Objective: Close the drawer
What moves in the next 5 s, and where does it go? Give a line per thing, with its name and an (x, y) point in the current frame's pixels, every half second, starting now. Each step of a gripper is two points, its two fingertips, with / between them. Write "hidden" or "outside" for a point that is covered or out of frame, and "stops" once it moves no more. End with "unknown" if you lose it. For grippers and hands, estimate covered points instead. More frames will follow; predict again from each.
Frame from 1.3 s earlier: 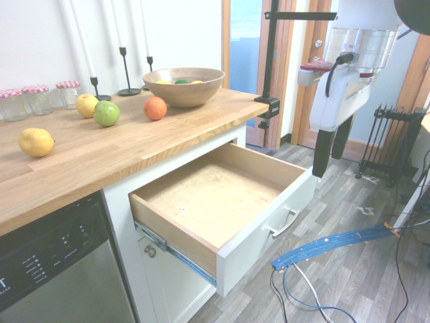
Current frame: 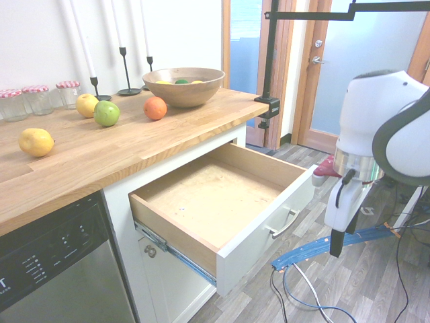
wooden drawer with white front: (219, 209) (219, 209) (219, 209) (219, 209) (219, 208) (217, 207) (215, 206) (211, 204) (199, 197) (189, 190) (181, 186)
gripper: (349, 229)/(337, 249) (336, 237)/(326, 256) (323, 234)/(313, 252) (317, 234)/(307, 252) (311, 237)/(305, 247) (307, 241)/(306, 244) (295, 237)/(295, 237) (277, 227)/(277, 227) (258, 212)/(258, 212) (238, 204)/(238, 204) (225, 199)/(225, 199)

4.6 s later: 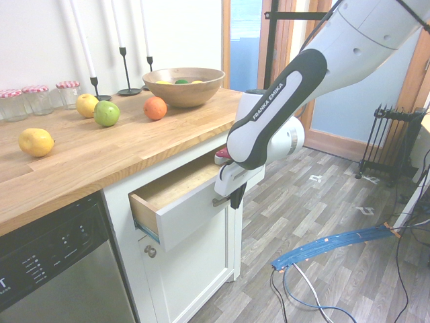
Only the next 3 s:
wooden drawer with white front: (187, 189) (180, 185) (173, 181) stops
gripper: (235, 203)/(235, 203) (223, 198)/(223, 198) (212, 193)/(212, 193) (210, 196)/(210, 196) (228, 206)/(228, 206) (252, 203)/(252, 203) (296, 204)/(296, 204)

